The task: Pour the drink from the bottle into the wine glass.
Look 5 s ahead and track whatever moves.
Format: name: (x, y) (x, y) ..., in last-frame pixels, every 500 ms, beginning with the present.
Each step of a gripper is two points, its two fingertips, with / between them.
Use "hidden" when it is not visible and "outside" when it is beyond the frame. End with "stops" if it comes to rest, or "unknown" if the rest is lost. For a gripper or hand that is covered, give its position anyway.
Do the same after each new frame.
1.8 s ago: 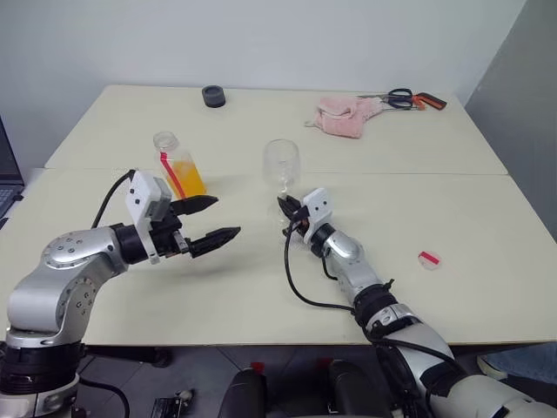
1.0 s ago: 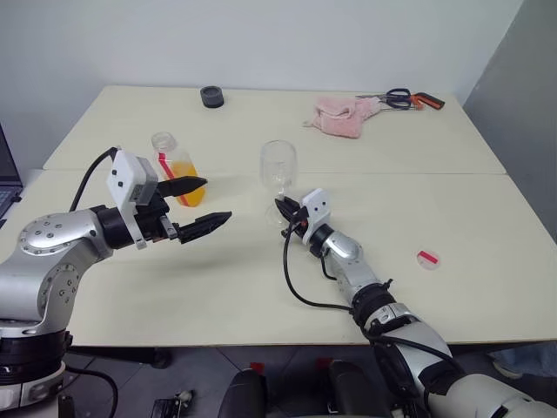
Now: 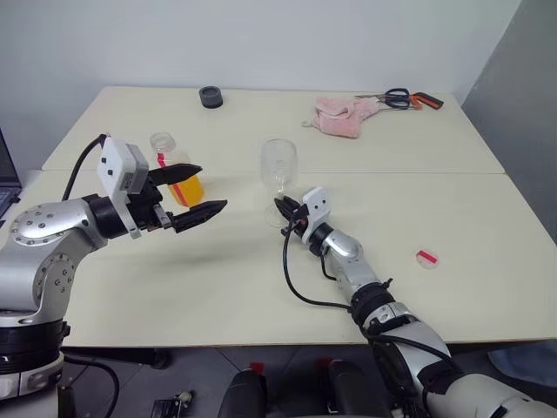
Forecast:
clear bottle of orange drink: (178, 172) (178, 172) (179, 171) (182, 170) (184, 170) (184, 170) (184, 170) (188, 172) (214, 160) (235, 144) (240, 133)
left gripper: (203, 168)/(228, 201) (203, 166)/(229, 199) (190, 170)/(218, 197) (169, 177)/(201, 195) (150, 182)/(186, 192) (161, 169)/(194, 180) (164, 160)/(197, 169) (174, 162)/(198, 169) (203, 151)/(224, 161) (229, 131)/(251, 148) (237, 125)/(255, 133)
right gripper: (274, 199)/(283, 196) (264, 208)/(287, 195) (266, 222)/(291, 202) (272, 237)/(295, 212) (278, 252)/(298, 222) (277, 254)/(297, 223) (277, 253)/(298, 221) (276, 251)/(297, 219) (283, 224)/(308, 192) (292, 196)/(321, 167) (293, 188)/(324, 161)

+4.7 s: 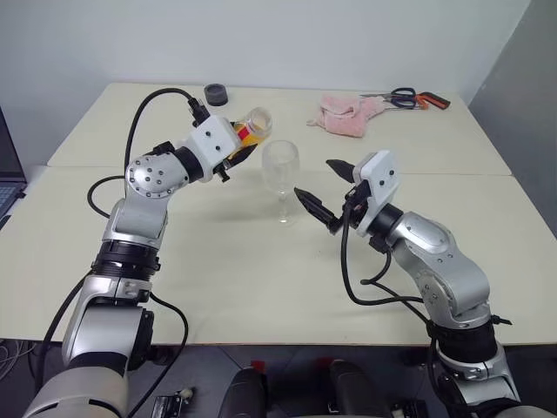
clear bottle of orange drink: (239, 139) (240, 130) (240, 121) (241, 112) (242, 106) (244, 106) (243, 104) (243, 101) stops
left gripper: (236, 125)/(258, 144) (238, 126)/(254, 128) (241, 127)/(250, 112) (243, 125)/(249, 100) (243, 119)/(250, 94) (244, 117)/(251, 92) (243, 115)/(250, 89) (242, 112)/(248, 86) stops
right gripper: (294, 188)/(326, 161) (292, 188)/(323, 161) (289, 187)/(321, 162) (288, 187)/(319, 163) (288, 188)/(319, 164) (287, 189)/(319, 165) (287, 192)/(318, 167) (286, 195)/(317, 169) (290, 195)/(321, 169) (296, 196)/(327, 167) (302, 196)/(333, 166)

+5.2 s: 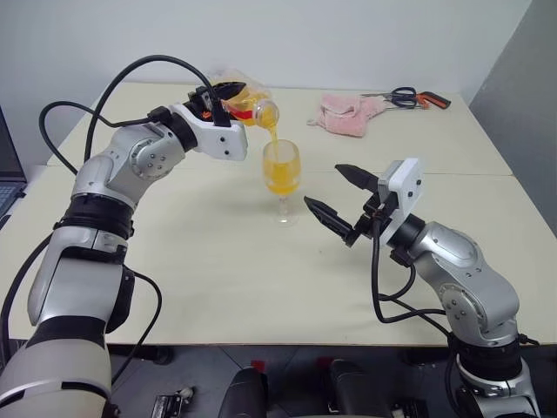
clear bottle of orange drink: (240, 98) (241, 99) (241, 99) (242, 97) (244, 98) (242, 102) (219, 118) (188, 149) (170, 178) (166, 185) (165, 185)
left gripper: (239, 110)/(246, 84) (240, 111)/(247, 85) (241, 111)/(248, 85) (242, 110)/(249, 84) (244, 110)/(250, 84) (243, 99)/(250, 94) (214, 103)/(231, 121) (173, 144)/(199, 149) (152, 172)/(179, 174) (146, 178)/(182, 183) (143, 179)/(191, 187)
right gripper: (304, 197)/(334, 165) (302, 200)/(332, 169) (300, 204)/(330, 173) (298, 208)/(328, 178) (298, 209)/(327, 178) (297, 208)/(326, 176) (294, 217)/(320, 182) (289, 237)/(310, 198) (283, 243)/(301, 202) stops

